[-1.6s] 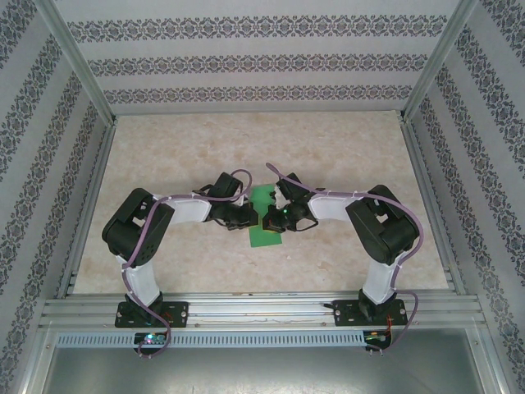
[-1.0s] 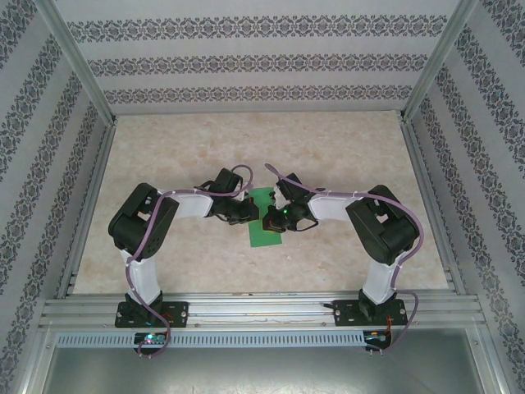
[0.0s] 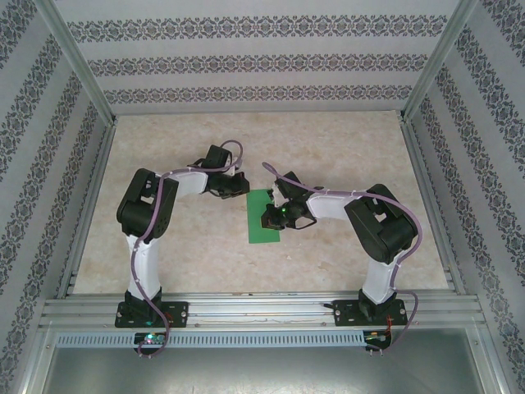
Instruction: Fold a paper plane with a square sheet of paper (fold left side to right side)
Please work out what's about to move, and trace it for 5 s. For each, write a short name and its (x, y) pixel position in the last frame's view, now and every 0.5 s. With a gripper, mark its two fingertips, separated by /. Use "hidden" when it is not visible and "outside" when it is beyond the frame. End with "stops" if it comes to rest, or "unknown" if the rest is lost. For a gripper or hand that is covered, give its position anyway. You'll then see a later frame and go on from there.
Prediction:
robot's left gripper: (248, 191)/(248, 191) (247, 185)/(248, 185) (245, 187)/(246, 187) (253, 213)/(254, 213) stops
robot's right gripper: (264, 227)/(264, 227) (263, 226)/(264, 227) (263, 226)/(263, 226) (263, 226)/(263, 226) (261, 217)/(269, 220) (280, 227)/(289, 231) (276, 236)/(284, 239) (275, 238)/(282, 240) (270, 232)/(277, 235) (270, 218)/(277, 221) (274, 211)/(278, 214)

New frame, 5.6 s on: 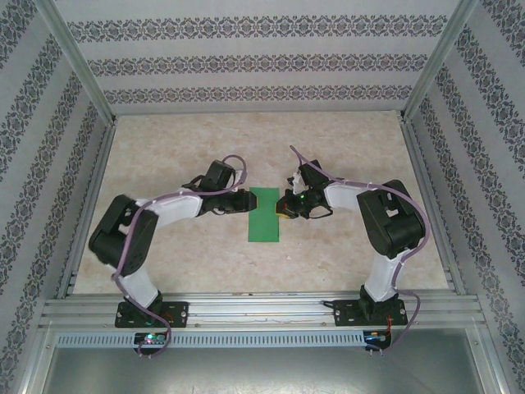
robot's left gripper: (250, 206)/(257, 205) (264, 228)/(276, 238) (271, 228)/(282, 244) (270, 229)/(275, 237) (273, 234)/(273, 235) (266, 227)/(267, 228) (263, 228)/(263, 228) (262, 227)/(262, 227) (260, 225)/(260, 225) stops
robot's right gripper: (276, 213)/(276, 213) (276, 214)/(276, 214) (276, 213)/(276, 213) (276, 212)/(276, 212) (276, 206)/(280, 208) (296, 210)/(298, 211) (275, 236)/(276, 236) (274, 240)/(274, 240) stops

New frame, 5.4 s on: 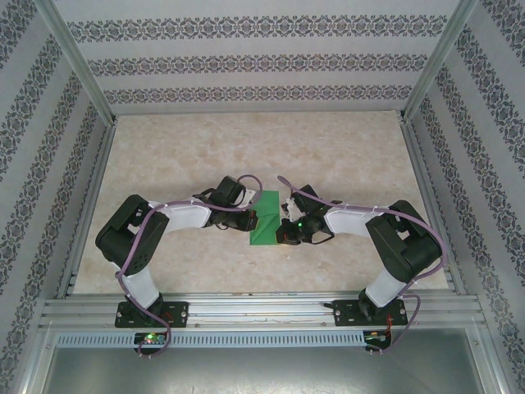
robot's left gripper: (256, 224)/(256, 224) (255, 223)/(255, 223) (255, 222)/(256, 222) (255, 222)/(255, 222) (256, 222)/(256, 222) (256, 222)/(257, 222) (257, 221)/(257, 221) (257, 221)/(258, 221) (258, 220)/(258, 221) (253, 213)/(258, 214) (254, 223)/(256, 223)
robot's right gripper: (277, 242)/(278, 242) (277, 242)/(278, 242) (277, 242)/(278, 242) (277, 242)/(278, 242) (278, 240)/(278, 240) (266, 224)/(267, 224) (262, 221)/(262, 221) (263, 223)/(263, 223) stops

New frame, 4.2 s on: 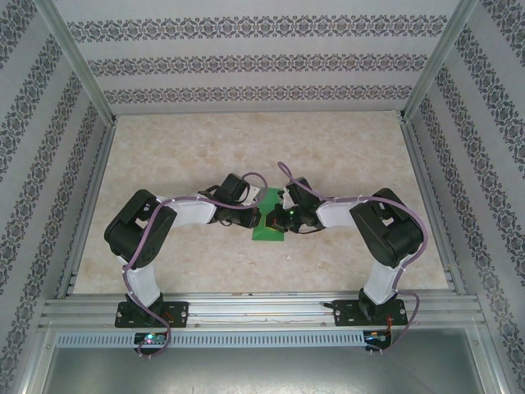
robot's left gripper: (257, 220)/(259, 221) (253, 206)/(257, 207) (257, 229)/(259, 229) (259, 234)/(260, 234) (256, 238)/(257, 238) stops
robot's right gripper: (266, 225)/(266, 226) (266, 226)/(266, 226) (266, 226)/(266, 226) (266, 226)/(266, 226) (266, 226)/(266, 226) (266, 226)/(266, 226) (264, 220)/(264, 220) (260, 227)/(261, 228) (262, 228)/(262, 228) (267, 224)/(267, 224) (278, 215)/(278, 215)

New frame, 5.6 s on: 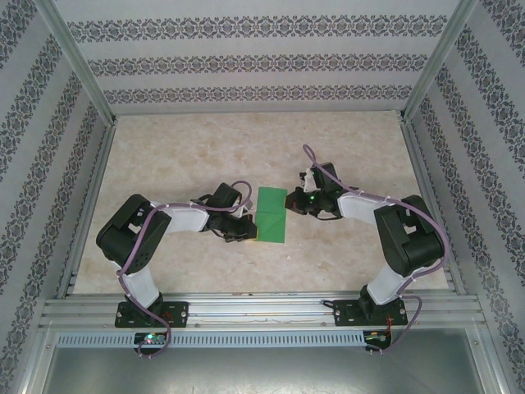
robot's left gripper: (256, 238)/(257, 238) (257, 238)/(257, 237) (260, 231)/(261, 231) (267, 230)/(268, 230) (266, 232)/(266, 231) (264, 232)/(265, 232) (262, 233)/(262, 233) (259, 234)/(259, 234) (255, 236)/(255, 236) (252, 237)/(253, 237) (244, 233)/(251, 232)
robot's right gripper: (284, 206)/(285, 206) (275, 219)/(275, 220) (275, 219)/(275, 220) (275, 220)/(275, 220) (275, 219)/(276, 220) (276, 220)/(276, 220) (276, 220)/(276, 220) (276, 220)/(276, 220) (276, 219)/(276, 220) (276, 219)/(276, 220) (276, 211)/(284, 214)

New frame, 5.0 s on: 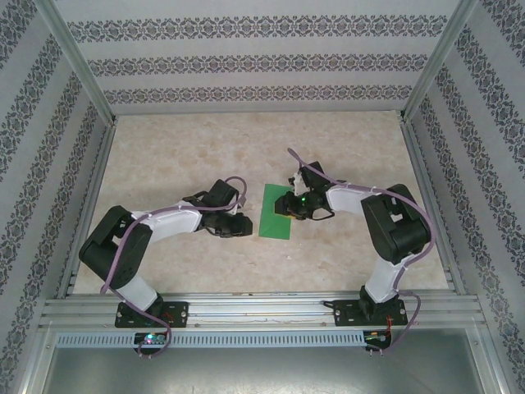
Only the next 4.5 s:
green folded paper: (276, 212) (276, 212) (276, 212) (276, 210) (275, 208) (276, 198) (280, 165) (271, 156) (263, 157) (262, 159)
robot's left gripper: (244, 233)/(251, 233) (254, 217)/(261, 216) (266, 212)/(267, 212) (263, 207)/(263, 207) (262, 208)/(262, 208) (250, 198)/(258, 197) (224, 179)/(243, 183) (246, 180)/(256, 183) (253, 177)/(257, 178) (255, 177)/(255, 178)
robot's right gripper: (276, 212)/(284, 214) (287, 210)/(305, 216) (290, 212)/(306, 217) (283, 206)/(293, 212) (271, 210)/(278, 213) (275, 208)/(276, 208) (280, 172)/(280, 172) (267, 167)/(267, 167) stops

